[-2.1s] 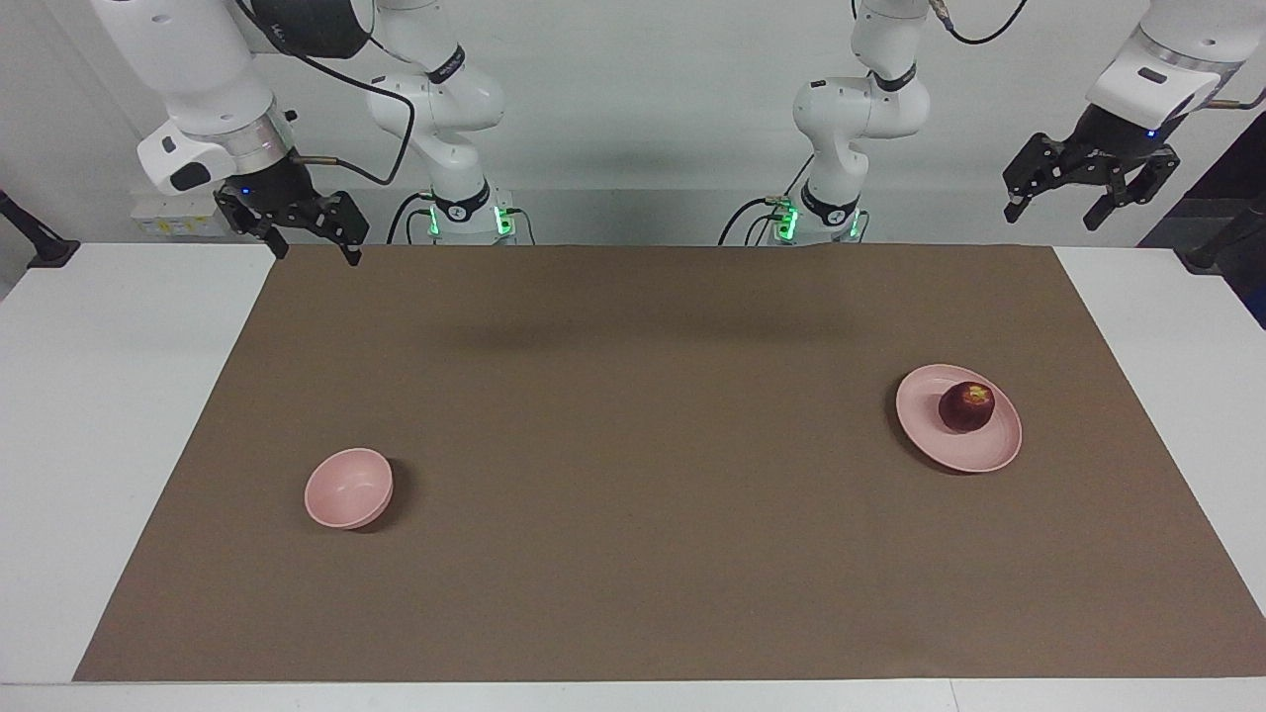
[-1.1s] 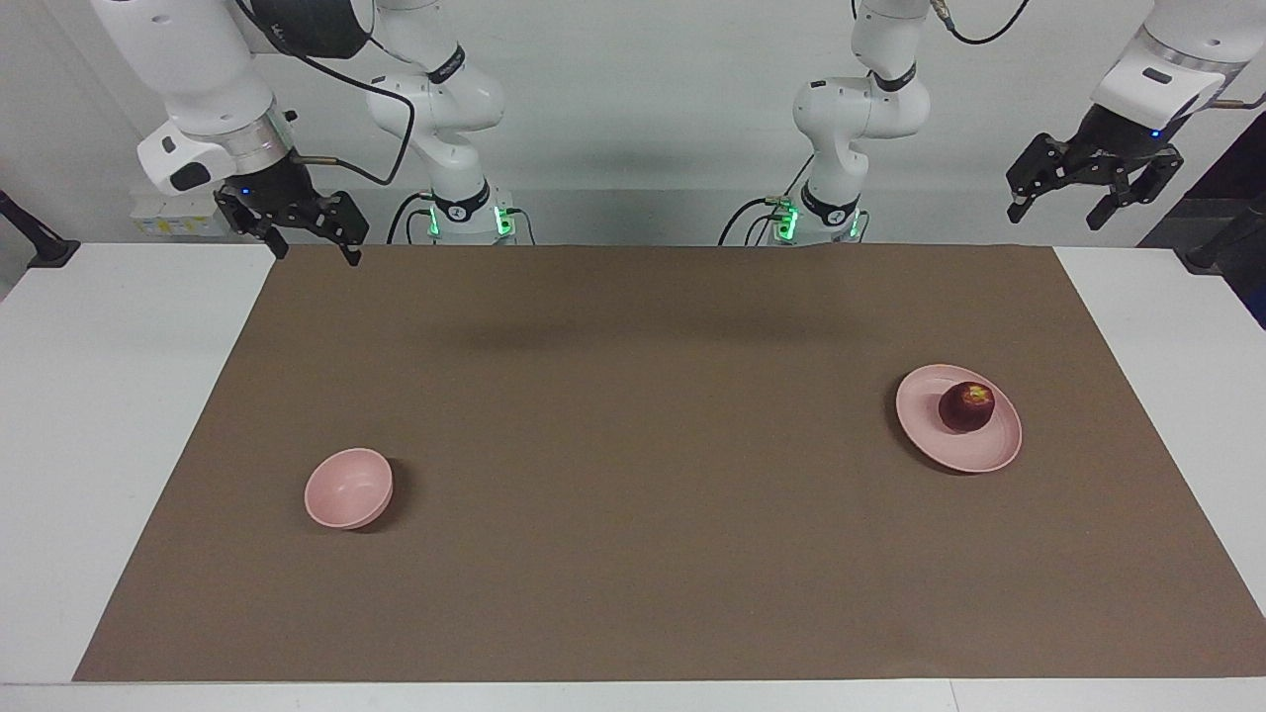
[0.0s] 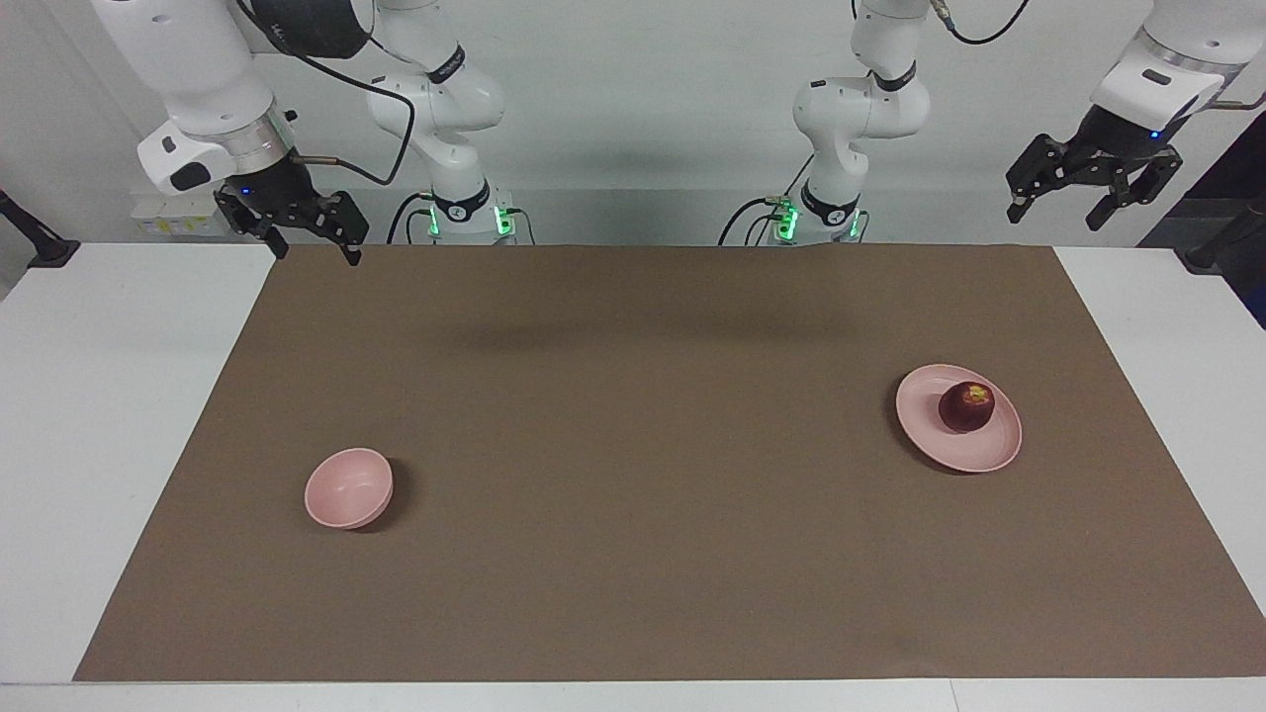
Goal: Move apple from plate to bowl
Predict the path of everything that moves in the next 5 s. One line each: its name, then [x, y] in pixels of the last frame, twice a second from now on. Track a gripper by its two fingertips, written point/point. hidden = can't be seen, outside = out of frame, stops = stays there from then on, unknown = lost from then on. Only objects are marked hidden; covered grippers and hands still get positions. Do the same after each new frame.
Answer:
red apple: [965, 405] [965, 405] [965, 405] [965, 405] [965, 405] [965, 405] [966, 406] [981, 419] [946, 404] [888, 386] [812, 378]
robot's left gripper: [1017, 218]/[1092, 223] [1006, 237]/[1078, 242] [974, 313]/[1039, 317] [960, 350]/[1021, 355] [956, 392]/[1013, 396] [942, 405]/[998, 408] [947, 409]/[992, 411] [961, 420]/[1007, 422] [920, 389]/[966, 397] [840, 379]/[876, 392] [768, 364]/[798, 382]
robot's right gripper: [286, 253]/[354, 260] [286, 253]/[354, 260] [286, 253]/[354, 260] [303, 252]/[367, 260] [369, 248]/[419, 264] [417, 230]/[454, 252] [472, 252]/[499, 280] [543, 279]/[562, 315] [623, 298]/[634, 340] [660, 311]/[665, 356] [661, 311]/[664, 358]

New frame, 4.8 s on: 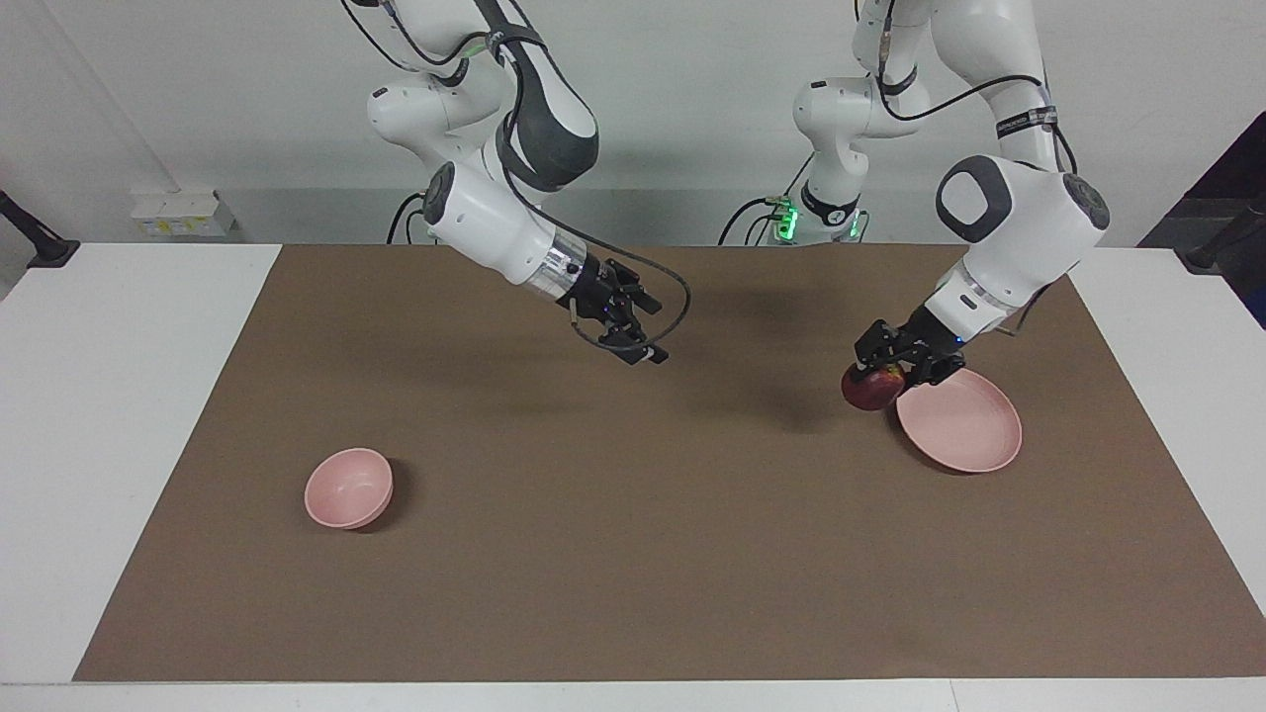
red apple: [872, 384] [744, 372] [704, 350] [698, 342] [694, 336] [694, 334] [696, 334] [695, 333] [690, 335] [652, 357] [563, 407]
robot's left gripper: [800, 370]/[832, 386] [727, 366]/[756, 385] [690, 345]/[719, 366] [681, 333]/[710, 355] [675, 329]/[704, 352] [674, 329]/[704, 352] [674, 329]/[704, 352] [671, 317]/[709, 347] [717, 325]/[756, 353] [841, 335]/[895, 354] [939, 316]/[1008, 328]
robot's right gripper: [661, 311]/[665, 357] [667, 315]/[668, 362] [681, 332]/[679, 379] [680, 330]/[682, 376] [685, 326]/[690, 371] [696, 328]/[701, 362] [696, 328]/[701, 362] [698, 328]/[703, 362] [687, 337]/[691, 371] [617, 380]/[624, 413] [563, 405]/[581, 430]

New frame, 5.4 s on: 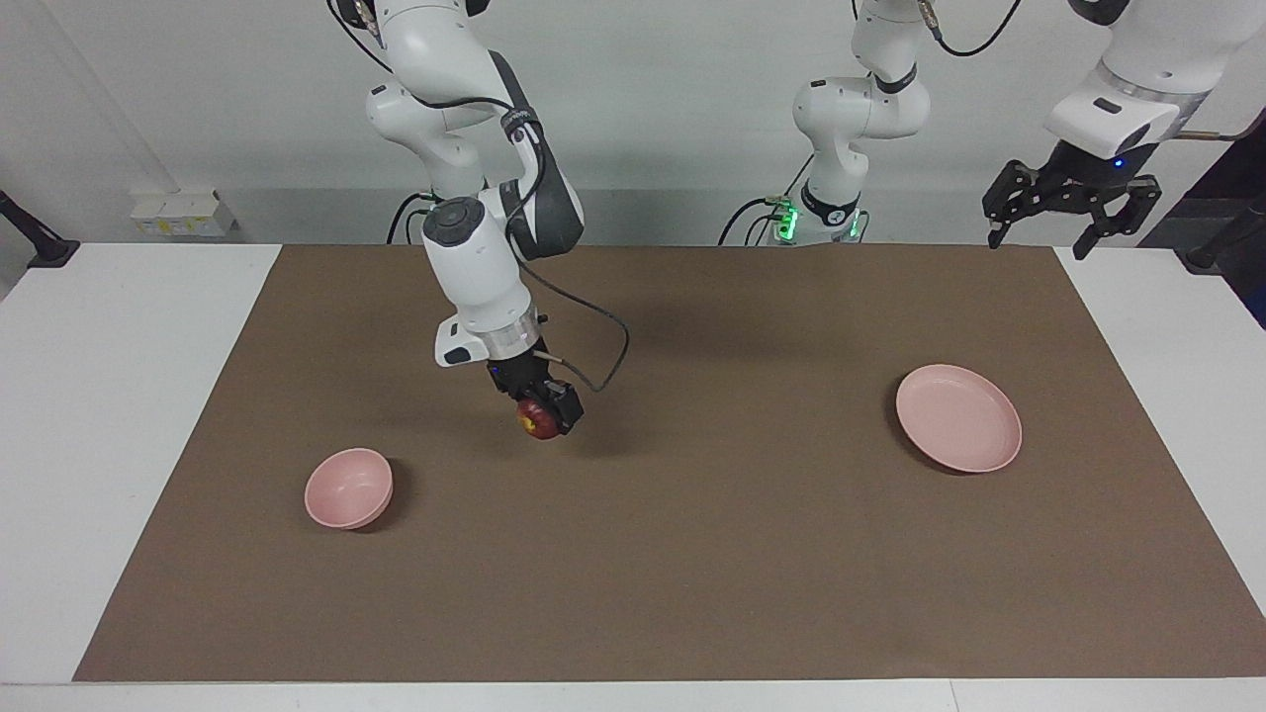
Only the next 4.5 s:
red apple: [542, 413] [509, 425] [406, 461] [346, 475] [346, 491] stops
robot's left gripper: [998, 243]/[1077, 252] [1016, 227]/[1096, 233] stops
robot's right gripper: [535, 414]/[568, 431] [471, 439]/[513, 453] [374, 473]/[421, 484] [329, 483]/[377, 492] [329, 495]/[378, 505] [314, 475]/[374, 488] [322, 399]/[387, 410] [321, 315]/[389, 323] [310, 251]/[381, 254] [310, 261]/[381, 264]

